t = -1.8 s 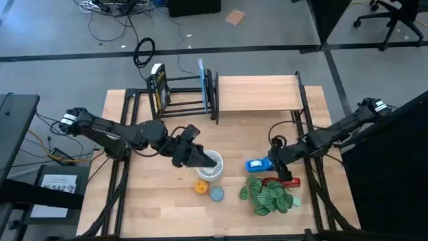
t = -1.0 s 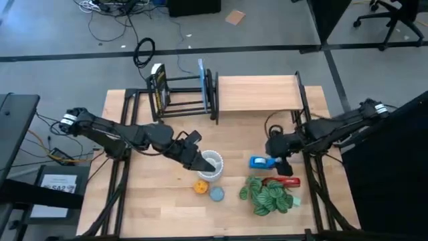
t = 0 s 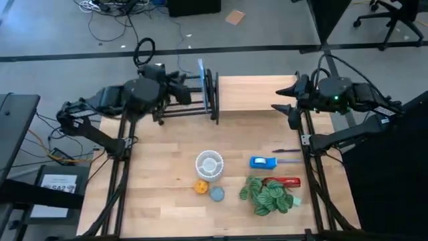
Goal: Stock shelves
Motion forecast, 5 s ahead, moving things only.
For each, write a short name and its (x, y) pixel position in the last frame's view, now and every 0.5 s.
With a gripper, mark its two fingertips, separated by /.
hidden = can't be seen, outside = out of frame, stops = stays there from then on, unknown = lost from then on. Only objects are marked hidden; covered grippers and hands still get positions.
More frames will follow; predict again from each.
blue Yellowstone book: (203, 86) (203, 86) (204, 78) (206, 68) (204, 71) (191, 127) (179, 164) (175, 169) (176, 176) (178, 179) (178, 179)
left gripper: (191, 92)/(187, 75) (204, 94)/(201, 82) (207, 86)/(204, 77) (207, 75)/(204, 69) (204, 76)/(202, 72) (190, 123)/(190, 119) (174, 155)/(175, 151) (168, 160)/(169, 156) (167, 166)/(167, 156) (165, 151)/(162, 138) (167, 119)/(159, 101)
right gripper: (275, 92)/(271, 106) (268, 97)/(265, 111) (267, 98)/(263, 111) (266, 98)/(263, 111) (266, 98)/(262, 111) (263, 99)/(259, 111) (261, 100)/(257, 112) (259, 98)/(255, 111) (255, 101)/(251, 113) stops

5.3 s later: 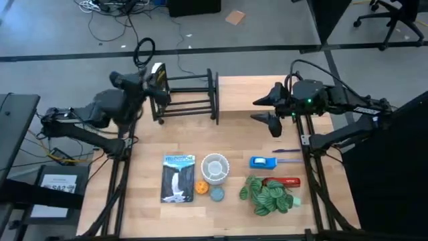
left gripper: (169, 100)/(158, 76) (168, 94)/(158, 78) (167, 88)/(157, 80) (166, 83)/(156, 78) (164, 79)/(154, 75) (162, 77)/(153, 73) (162, 77)/(154, 74) (162, 77)/(154, 75) (161, 74)/(154, 72) (161, 71)/(152, 69) (160, 77)/(153, 74)

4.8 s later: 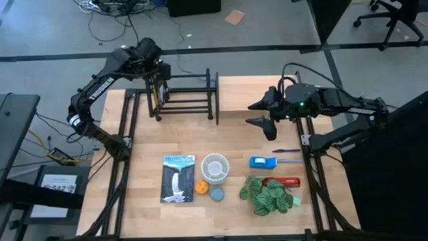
black Outsiders book: (158, 84) (158, 84) (163, 94) (174, 114) (176, 159) (178, 176) (184, 182) (179, 183) stops
left gripper: (160, 76)/(152, 74) (160, 78)/(154, 75) (160, 87)/(158, 84) (161, 103)/(162, 100) (168, 141)/(171, 138) (169, 158)/(172, 156) (173, 164)/(176, 161) (168, 166)/(171, 163) (167, 166)/(170, 158) (162, 159)/(163, 145) (149, 124)/(149, 117)
right gripper: (247, 108)/(245, 120) (247, 109)/(245, 122) (247, 109)/(245, 122) (247, 107)/(245, 120) (247, 106)/(245, 120) (247, 106)/(244, 119) (246, 104)/(243, 116) (246, 102)/(243, 114) (249, 99)/(246, 111) (265, 96)/(262, 107) (292, 95)/(291, 103)

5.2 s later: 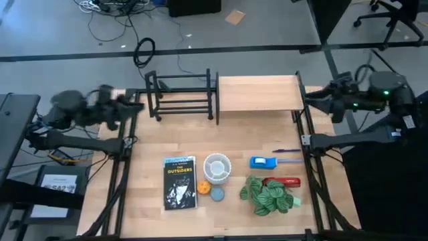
left gripper: (143, 108)/(142, 104) (132, 110)/(130, 106) (152, 118)/(151, 115) (166, 126)/(165, 124) (171, 134)/(170, 132) stops
right gripper: (305, 95)/(305, 101) (308, 105)/(308, 108) (287, 115)/(287, 118) (273, 121)/(273, 123) (266, 125)/(266, 127) stops

